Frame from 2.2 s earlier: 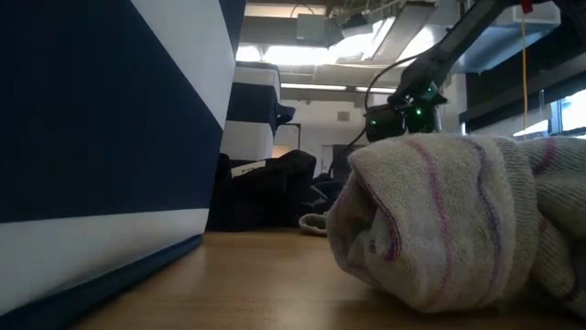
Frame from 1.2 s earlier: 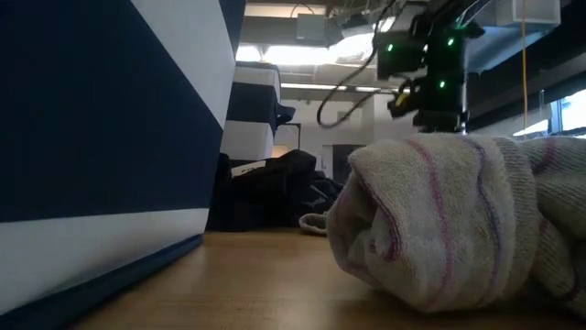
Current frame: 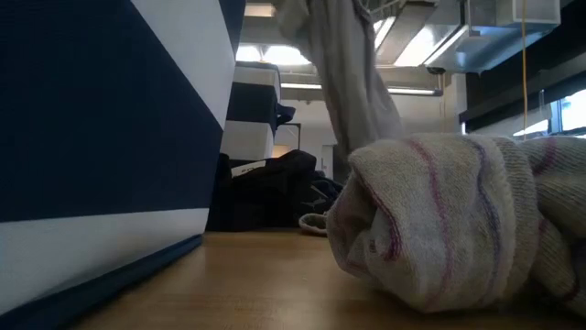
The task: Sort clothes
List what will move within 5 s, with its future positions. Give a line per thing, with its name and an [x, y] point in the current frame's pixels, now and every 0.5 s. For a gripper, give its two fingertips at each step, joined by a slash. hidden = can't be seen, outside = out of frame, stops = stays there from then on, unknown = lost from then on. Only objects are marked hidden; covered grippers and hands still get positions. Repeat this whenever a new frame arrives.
long grey garment: [353, 96] [298, 87] [291, 91] [284, 95] [277, 99] [278, 100] [279, 101] [279, 101] [279, 101] [279, 101] [276, 94]
navy and white striped bin: [108, 147] [108, 147] [110, 148] [112, 148] [114, 149] [116, 153] [117, 156] stops
left gripper: outside outside outside outside outside outside outside outside outside [287, 84]/[300, 103] [277, 60]/[287, 72]

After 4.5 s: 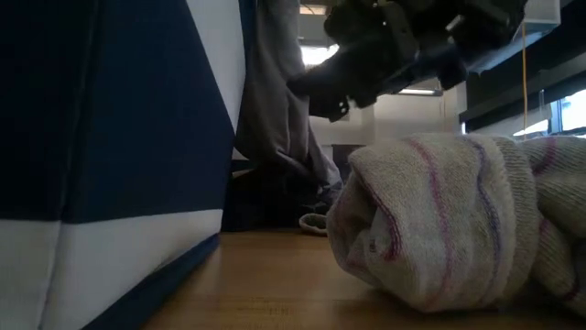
long grey garment: [279, 101] [276, 94] [272, 87] [266, 66] [257, 26] [259, 11] hidden hidden hidden hidden hidden
left gripper: [287, 84]/[300, 103] [277, 60]/[287, 72] [268, 35]/[274, 41] [262, 20]/[266, 23] outside outside outside outside outside [353, 85]/[359, 84] [361, 138]/[362, 136]

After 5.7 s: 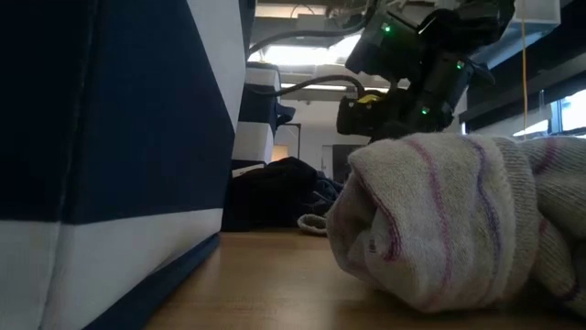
light garment with strap: [343, 218] [359, 206] [343, 133] hidden hidden hidden hidden hidden hidden hidden hidden
left gripper: [371, 213]/[366, 209] [384, 187]/[381, 185] [346, 103]/[350, 103] outside outside outside outside outside outside outside [336, 20]/[340, 20]

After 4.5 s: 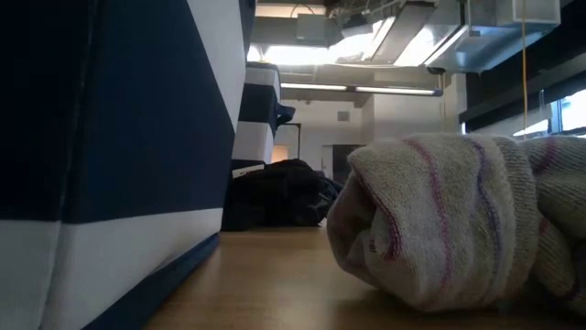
black garment with white tag: [269, 193] [269, 193] [269, 193] [269, 193] [269, 193] [269, 193] [272, 199] [277, 197] [309, 184] [321, 134] [302, 67]
left gripper: outside [336, 20]/[340, 20] [340, 28]/[344, 28] [351, 97]/[356, 97] [321, 140]/[321, 132] [273, 171]/[277, 170] [286, 207]/[289, 204] [298, 202]/[300, 200] [353, 153]/[355, 153] [347, 52]/[351, 52] outside

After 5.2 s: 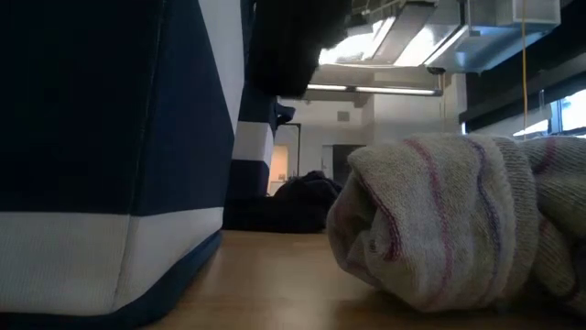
black garment with white tag: [291, 39] [293, 11] hidden hidden hidden hidden hidden hidden hidden hidden hidden
left gripper: outside outside outside outside outside outside [328, 48]/[334, 42] [347, 107]/[351, 104] [322, 148]/[324, 134] [280, 186]/[282, 181] [280, 209]/[283, 206]

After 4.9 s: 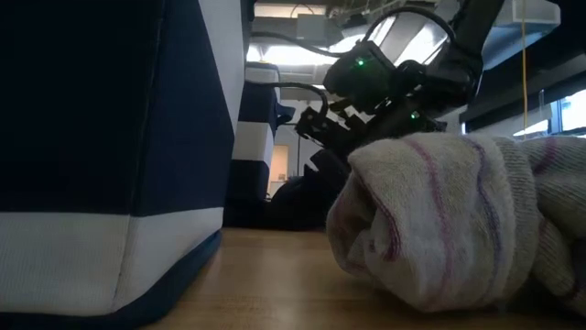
plain black garment: [277, 214] [294, 207] [316, 187] [314, 105] [270, 18] hidden hidden hidden hidden hidden hidden
left gripper: [273, 212]/[277, 209] [307, 196]/[310, 194] [341, 159]/[343, 159] [353, 60]/[356, 60] outside outside outside outside outside [326, 15]/[331, 12] outside

